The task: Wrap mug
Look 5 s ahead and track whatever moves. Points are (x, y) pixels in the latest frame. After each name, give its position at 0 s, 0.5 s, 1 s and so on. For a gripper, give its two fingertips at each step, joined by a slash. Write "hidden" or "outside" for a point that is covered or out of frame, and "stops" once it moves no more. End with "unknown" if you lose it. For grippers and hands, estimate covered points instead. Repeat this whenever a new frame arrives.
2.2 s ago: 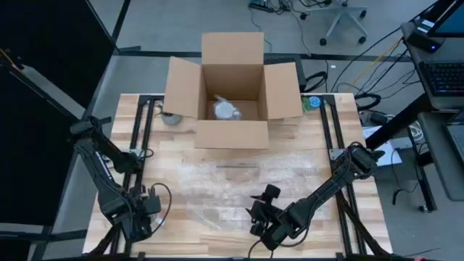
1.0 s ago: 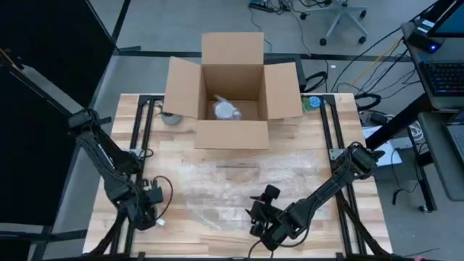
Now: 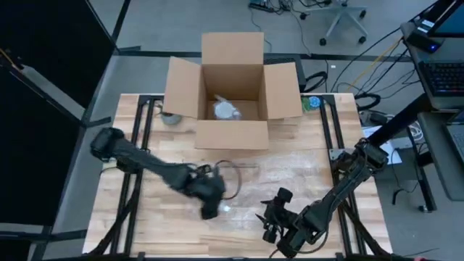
white mug: (214, 201) (230, 191) (238, 188) (243, 189) stops
clear bubble wrap sheet: (249, 191) (249, 191) (249, 191) (249, 191) (249, 191) (249, 191) (249, 191) (248, 191) (242, 190) (226, 191) (222, 193)
left gripper: (209, 194)/(207, 199) (226, 184)/(224, 190) (234, 181)/(233, 186) (238, 177)/(235, 190) (222, 182)/(216, 197) (197, 194)/(188, 209) (186, 200)/(177, 213) (184, 202)/(176, 214) (184, 205)/(181, 210) (187, 204)/(184, 208) (194, 201)/(192, 206)
right gripper: (255, 214)/(260, 202) (258, 214)/(263, 202) (259, 215)/(264, 202) (259, 215)/(264, 202) (278, 203)/(285, 191) (295, 197)/(302, 185) (305, 196)/(311, 185) (304, 195)/(306, 191) (284, 195)/(285, 192) (251, 190)/(252, 188) (238, 192)/(239, 190)

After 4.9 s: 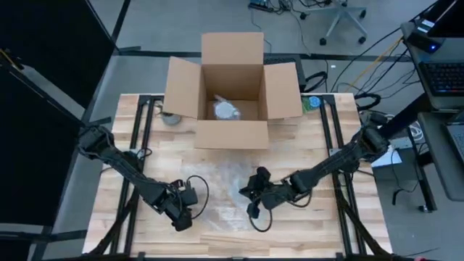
left gripper: (188, 203)/(186, 207) (217, 193)/(216, 201) (235, 188)/(235, 198) (237, 188)/(237, 197) stops
right gripper: (239, 192)/(239, 190) (238, 192)/(239, 189) (240, 191)/(242, 186) (247, 188)/(249, 179) (248, 188)/(251, 175) (242, 189)/(244, 176) (236, 190)/(237, 178) (246, 184)/(247, 172) (266, 194)/(270, 167) (255, 194)/(257, 175) (245, 192)/(246, 183)

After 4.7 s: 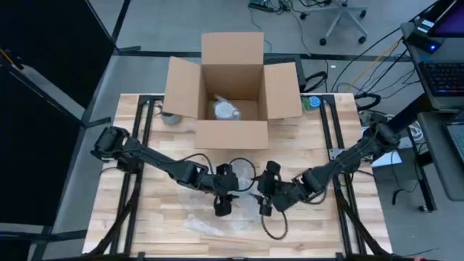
clear bubble wrap sheet: (222, 195) (221, 195) (221, 196) (221, 197) (221, 197) (220, 198) (221, 199) (222, 200) (223, 202) stops
left gripper: (239, 189)/(239, 197) (239, 189)/(239, 197) (239, 189)/(239, 197) (239, 189)/(238, 197) (234, 183)/(233, 193) (225, 171)/(223, 184) (224, 171)/(221, 183) (235, 184)/(233, 195) (237, 187)/(235, 198) (238, 187)/(237, 199) (239, 186)/(239, 199)
right gripper: (250, 194)/(252, 178) (242, 191)/(243, 186) (239, 191)/(240, 187) (240, 191)/(240, 187) (240, 191)/(241, 188) (240, 191)/(241, 188) (240, 191)/(241, 188) (240, 191)/(241, 187) (241, 189)/(241, 185) (243, 190)/(244, 182) (247, 192)/(248, 178)

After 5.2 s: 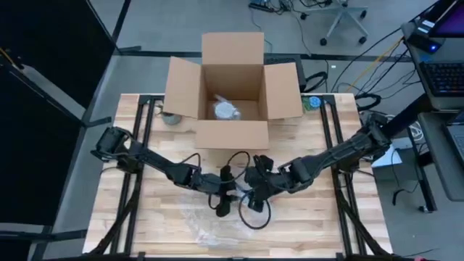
right gripper: (246, 193)/(247, 178) (241, 196)/(243, 182) (239, 197)/(242, 184) (250, 190)/(253, 176) (248, 192)/(250, 179) (246, 195)/(248, 181) (244, 197)/(246, 184) (243, 198)/(244, 189) (242, 198)/(243, 191) (242, 199)/(243, 193) (244, 194)/(246, 187)

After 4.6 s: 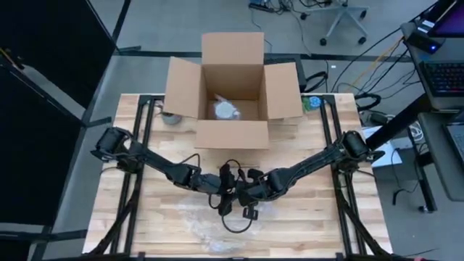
right gripper: (241, 199)/(243, 193) (245, 193)/(246, 185) (247, 193)/(248, 185) (246, 199)/(248, 193) (247, 199)/(248, 194) (247, 199)/(248, 194) (249, 199)/(250, 192) (252, 195)/(253, 185) (248, 196)/(249, 189) (245, 198)/(246, 193) (245, 198)/(246, 193)

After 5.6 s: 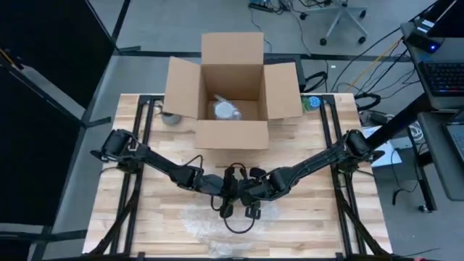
right gripper: (245, 198)/(246, 193) (247, 197)/(249, 191) (252, 195)/(254, 186) (258, 194)/(261, 181) (264, 202)/(268, 186) (271, 212)/(277, 197) (273, 222)/(278, 208) (269, 224)/(274, 212) (260, 214)/(263, 206) (250, 203)/(254, 196) (249, 199)/(252, 186)

